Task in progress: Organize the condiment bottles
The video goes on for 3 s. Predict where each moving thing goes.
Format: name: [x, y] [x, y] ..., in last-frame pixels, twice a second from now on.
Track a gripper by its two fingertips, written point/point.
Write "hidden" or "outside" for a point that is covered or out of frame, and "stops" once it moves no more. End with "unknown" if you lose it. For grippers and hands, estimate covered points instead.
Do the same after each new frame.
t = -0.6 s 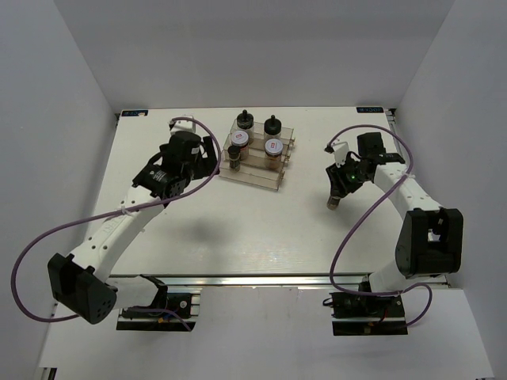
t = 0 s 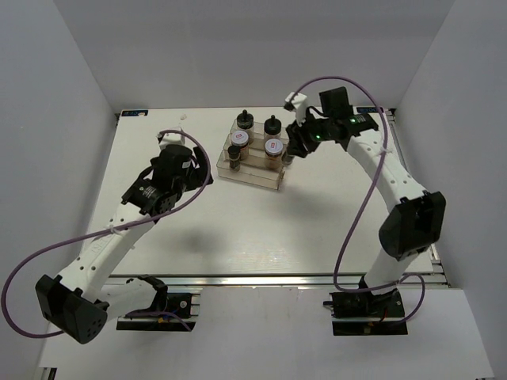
small black-capped spice bottle: [289, 157] [275, 161] [269, 166] [270, 169] stops
robot's right gripper: [287, 152]/[294, 143] [266, 156]/[272, 148] [267, 163]/[273, 155] [267, 168]/[273, 160] [265, 171]/[274, 159] [265, 171]/[275, 157] [278, 151]/[295, 136]

